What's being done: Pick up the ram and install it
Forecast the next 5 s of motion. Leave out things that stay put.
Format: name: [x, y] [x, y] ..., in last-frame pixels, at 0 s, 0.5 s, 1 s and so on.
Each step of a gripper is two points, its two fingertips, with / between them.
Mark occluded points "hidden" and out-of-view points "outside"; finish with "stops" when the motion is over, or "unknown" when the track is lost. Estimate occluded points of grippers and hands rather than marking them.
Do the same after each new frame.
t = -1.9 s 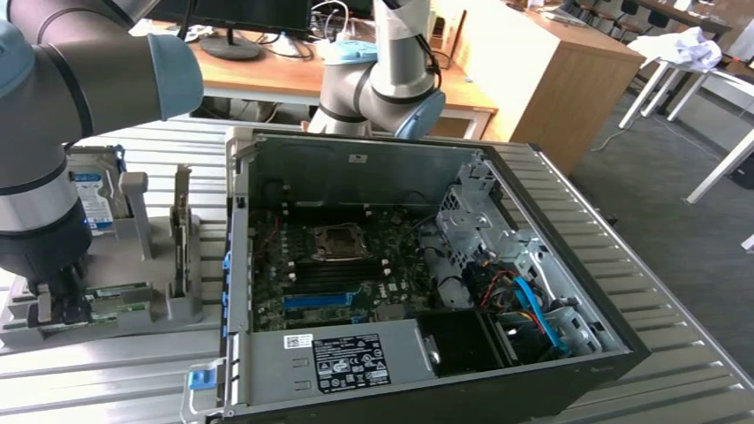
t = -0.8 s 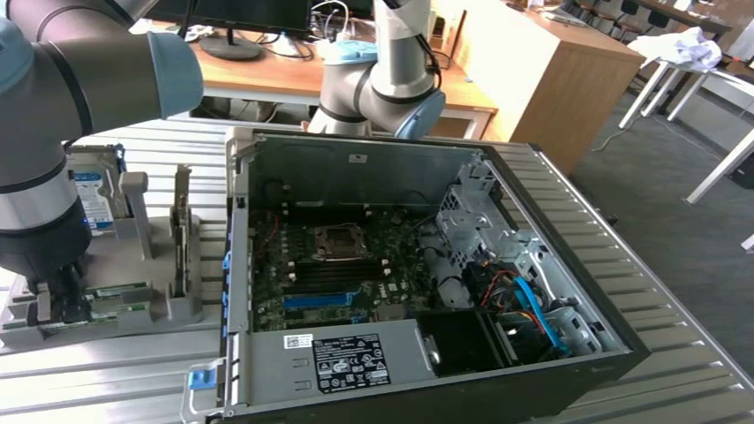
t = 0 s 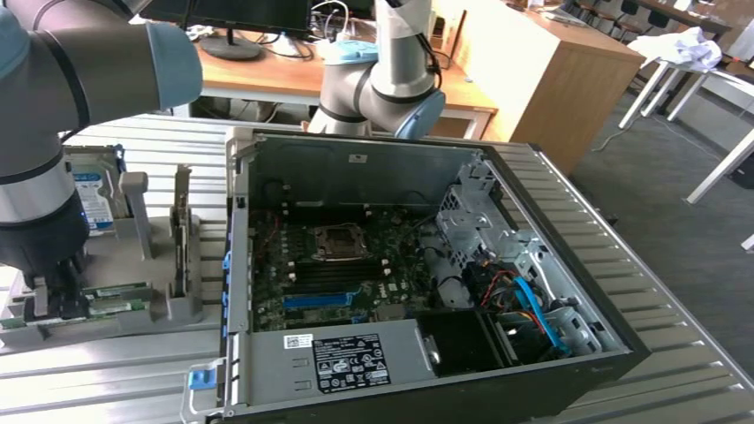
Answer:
green RAM stick: [71, 313] [69, 311] [67, 308] [66, 306] [64, 303] [63, 299] [61, 296] [59, 292] [57, 288] [55, 284] [53, 280]
gripper: [79, 314]/[79, 316] [78, 312]/[78, 313] [76, 308]/[76, 310] [75, 305]/[74, 306] [73, 301]/[73, 303] [72, 298]/[71, 300] [70, 294]/[70, 296] [68, 290]/[68, 292] [66, 286]/[66, 287] [64, 282]/[64, 283] [62, 278]/[62, 279]

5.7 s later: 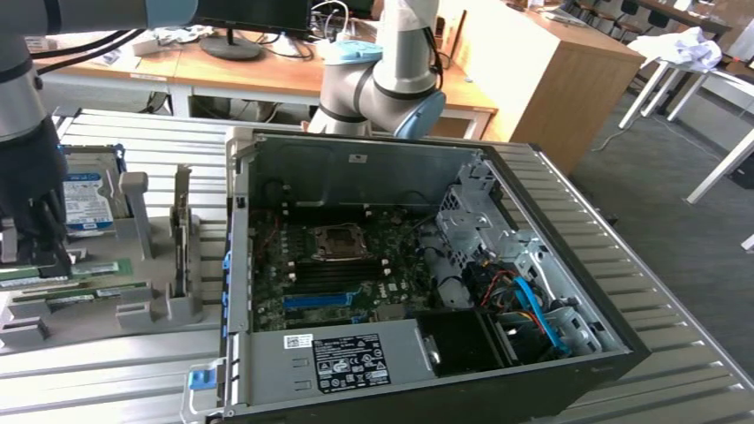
green RAM stick: [51, 274] [49, 270] [47, 265] [45, 260] [43, 255] [41, 250] [39, 244] [37, 238] [34, 234] [32, 228] [30, 223]
gripper: [60, 273]/[60, 274] [58, 269]/[58, 270] [56, 264]/[56, 265] [54, 259]/[53, 260] [51, 254]/[51, 255] [49, 248]/[48, 250] [46, 243]/[46, 244] [44, 238]/[43, 239] [41, 232]/[41, 234] [39, 227]/[38, 228] [36, 221]/[36, 222]

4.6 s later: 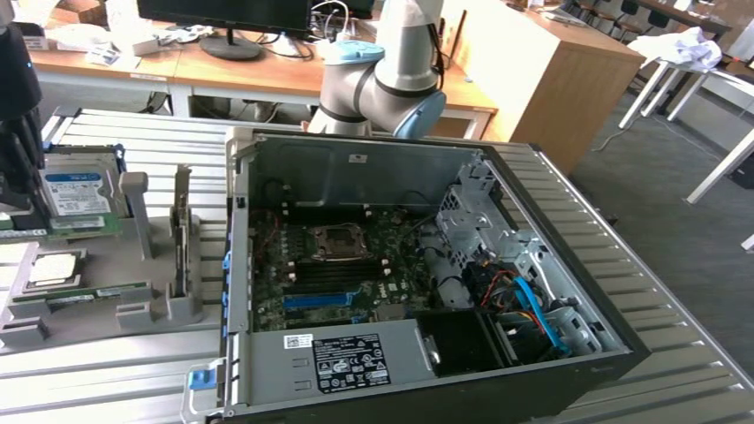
green RAM stick: [32, 227] [30, 222] [28, 217] [26, 212] [24, 207] [21, 201] [20, 198] [20, 197] [20, 197] [24, 197] [33, 197]
gripper: [38, 225]/[38, 227] [36, 220]/[35, 221] [33, 214]/[33, 216] [30, 209]/[30, 210] [28, 203]/[27, 205] [25, 197]/[25, 199] [23, 194]/[23, 195] [23, 193]/[23, 195] [23, 193]/[23, 195] [25, 193]/[25, 195] [36, 194]/[35, 195]

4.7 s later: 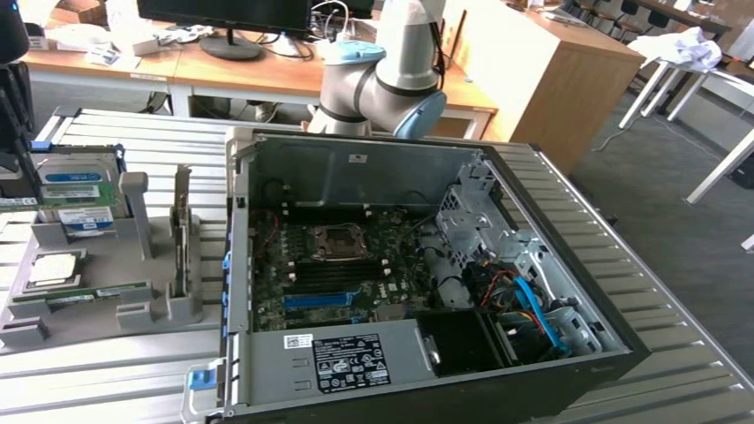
green RAM stick: [26, 197] [38, 197] [51, 197] [62, 198] [71, 198] [78, 198] [85, 199] [92, 199] [100, 199] [108, 199] [116, 199]
gripper: [29, 193]/[28, 195] [41, 194]/[41, 195] [56, 194]/[56, 195] [67, 194]/[66, 195] [75, 194]/[75, 196] [84, 194]/[84, 196] [92, 195]/[92, 196] [100, 195]/[100, 196] [108, 195]/[108, 196] [116, 195]/[116, 196] [123, 195]/[123, 196]

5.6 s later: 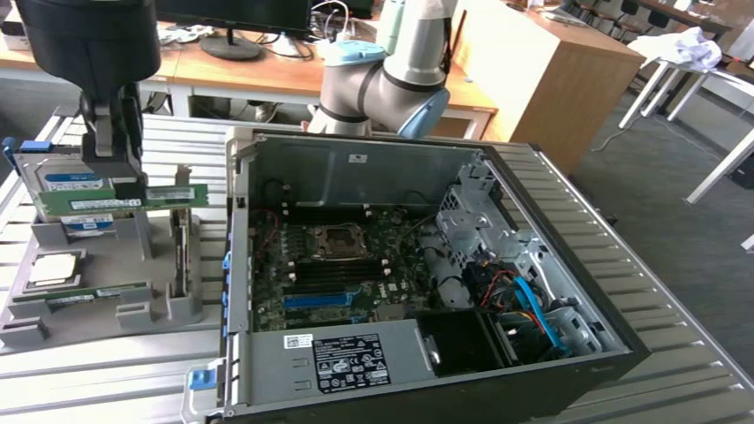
green RAM stick: [125, 199] [133, 199] [141, 200] [149, 200] [157, 200] [167, 200] [176, 200] [184, 200] [192, 200] [200, 200] [208, 200]
gripper: [132, 195]/[132, 197] [140, 195]/[140, 197] [148, 196]/[148, 197] [157, 196]/[157, 197] [166, 196]/[166, 197] [174, 196]/[174, 197] [182, 196]/[182, 197] [191, 196]/[191, 197] [199, 196]/[199, 197] [207, 196]/[207, 198] [214, 197]/[215, 198]

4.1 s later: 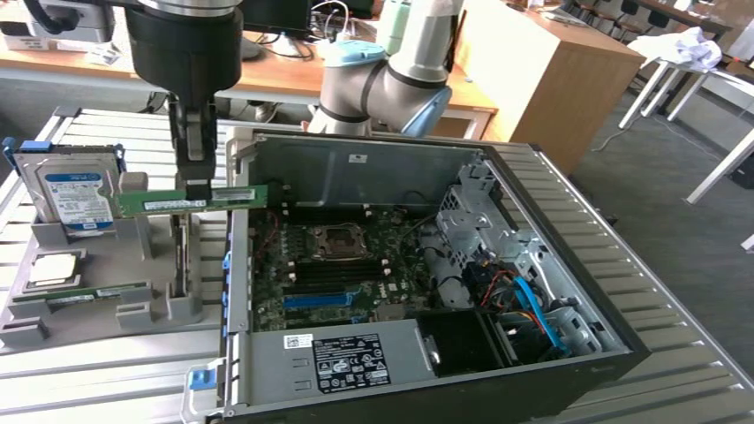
green RAM stick: [193, 200] [201, 200] [210, 200] [220, 200] [227, 200] [235, 200] [243, 200] [251, 200] [259, 201] [267, 201] [275, 201]
gripper: [200, 196]/[200, 197] [208, 196]/[208, 198] [216, 197]/[216, 198] [225, 197]/[225, 198] [233, 197]/[233, 198] [241, 197]/[241, 198] [249, 197]/[249, 198] [257, 197]/[258, 198] [266, 197]/[266, 198] [273, 197]/[273, 199] [280, 198]/[281, 199]

